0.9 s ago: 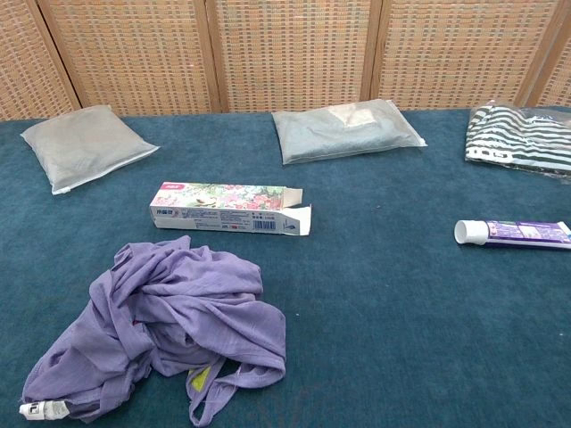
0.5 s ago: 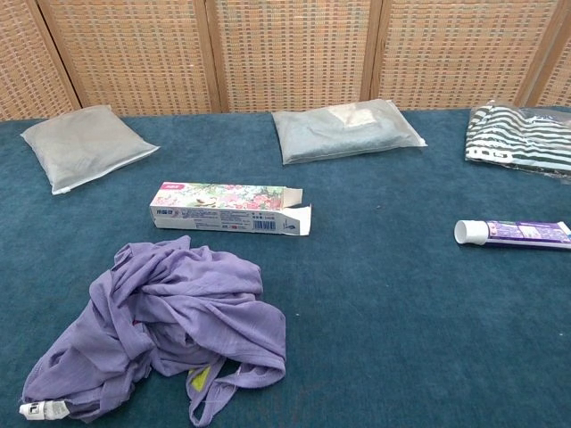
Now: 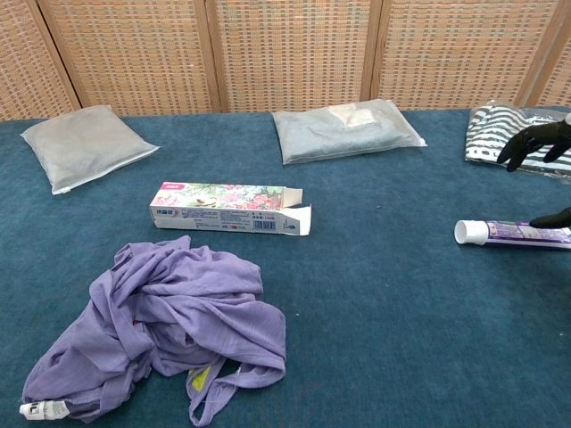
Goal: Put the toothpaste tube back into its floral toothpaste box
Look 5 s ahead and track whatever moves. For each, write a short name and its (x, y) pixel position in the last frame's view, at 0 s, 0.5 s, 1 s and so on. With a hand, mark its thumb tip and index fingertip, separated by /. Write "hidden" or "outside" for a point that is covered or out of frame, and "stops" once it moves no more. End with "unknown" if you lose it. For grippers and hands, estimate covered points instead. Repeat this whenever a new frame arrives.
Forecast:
purple toothpaste tube: (517, 234) (517, 234) (517, 234) (517, 234) (520, 226) (524, 192) (533, 166) (534, 159) (539, 148) (539, 119) (522, 29)
floral toothpaste box: (229, 209) (229, 209) (229, 209) (229, 209) (229, 209) (229, 209) (229, 209) (229, 209) (229, 209) (238, 181) (299, 123)
left robot hand: outside outside outside outside outside outside (94, 197)/(143, 122) (166, 218)/(211, 147) (223, 230)/(260, 177) (242, 200)/(258, 152) (296, 147)/(304, 87)
right robot hand: (530, 224)/(498, 162) (509, 226)/(490, 197) (506, 239)/(488, 210) (513, 249)/(495, 220) (521, 240)/(510, 214) (532, 206)/(523, 179) (548, 181)/(537, 152) (549, 173)/(538, 144) (558, 163)/(546, 135) (562, 134)/(548, 103) (550, 39)/(532, 6)

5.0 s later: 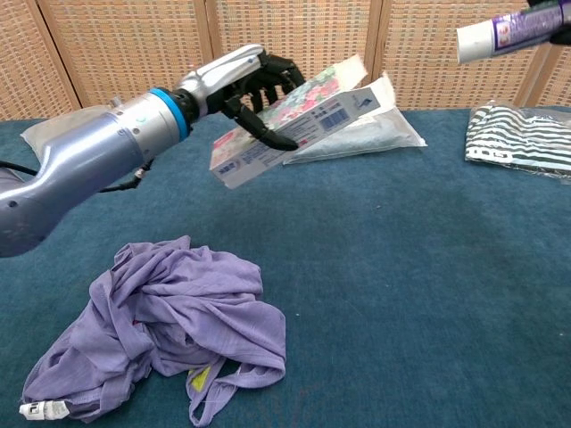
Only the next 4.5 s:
floral toothpaste box: (299, 123) (361, 92) (367, 76) (358, 58) (354, 49) (362, 52) (372, 57) (369, 62) (285, 144) (255, 210)
left robot hand: (296, 147)/(304, 87) (359, 119)/(355, 55) (368, 103)/(360, 39) (361, 83)/(351, 19) (360, 71)/(348, 8) (368, 74)/(357, 9) (378, 79)/(369, 11) (370, 86)/(364, 16) (281, 168)/(299, 108) (253, 221)/(286, 170)

